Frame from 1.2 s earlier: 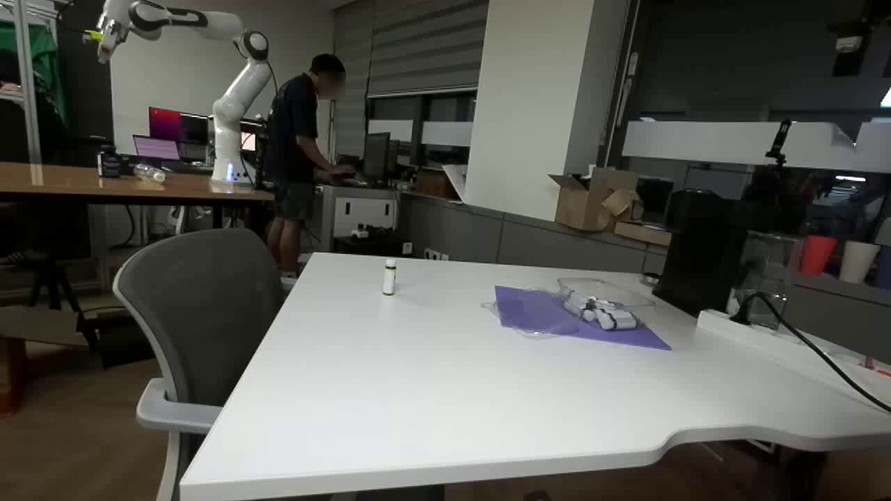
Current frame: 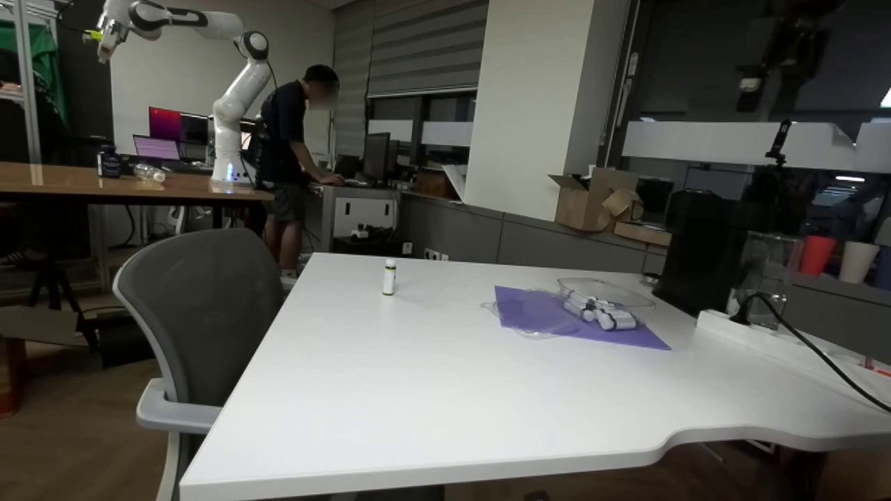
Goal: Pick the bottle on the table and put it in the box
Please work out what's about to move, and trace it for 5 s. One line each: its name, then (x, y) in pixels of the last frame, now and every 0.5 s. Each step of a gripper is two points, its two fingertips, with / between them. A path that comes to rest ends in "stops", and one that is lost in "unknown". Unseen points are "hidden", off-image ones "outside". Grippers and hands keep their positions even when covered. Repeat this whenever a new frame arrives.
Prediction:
small white bottle: (390, 277) (390, 277) (390, 277) (390, 277) (390, 277) (390, 277) (390, 277) (393, 276) (405, 274) (447, 262) (506, 243)
gripper: (776, 112)/(745, 111) (617, 162)/(591, 164) (608, 164)/(583, 166) (607, 164)/(581, 166) (536, 189)/(512, 192) (456, 234)/(434, 238) (409, 268)/(387, 275) (389, 272)/(378, 277) (404, 280)/(398, 282) (427, 248)/(422, 250) (504, 219)/(499, 221)

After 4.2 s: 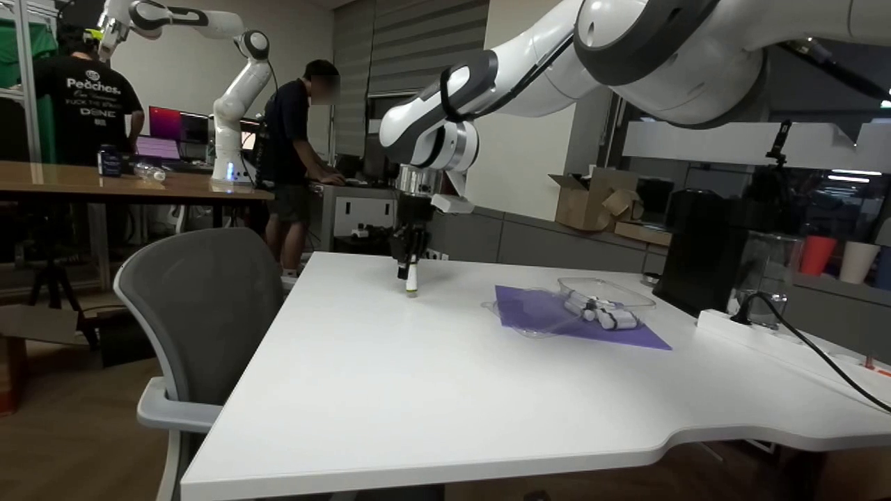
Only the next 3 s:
small white bottle: (412, 273) (471, 254) (529, 236) (566, 237) (588, 252) (605, 271) (601, 301)
gripper: (410, 276)/(404, 278) (453, 229)/(448, 232) (533, 225)/(527, 227) (561, 239)/(555, 239) (575, 250)/(569, 249) (612, 276)/(604, 274) (621, 274)/(600, 271)

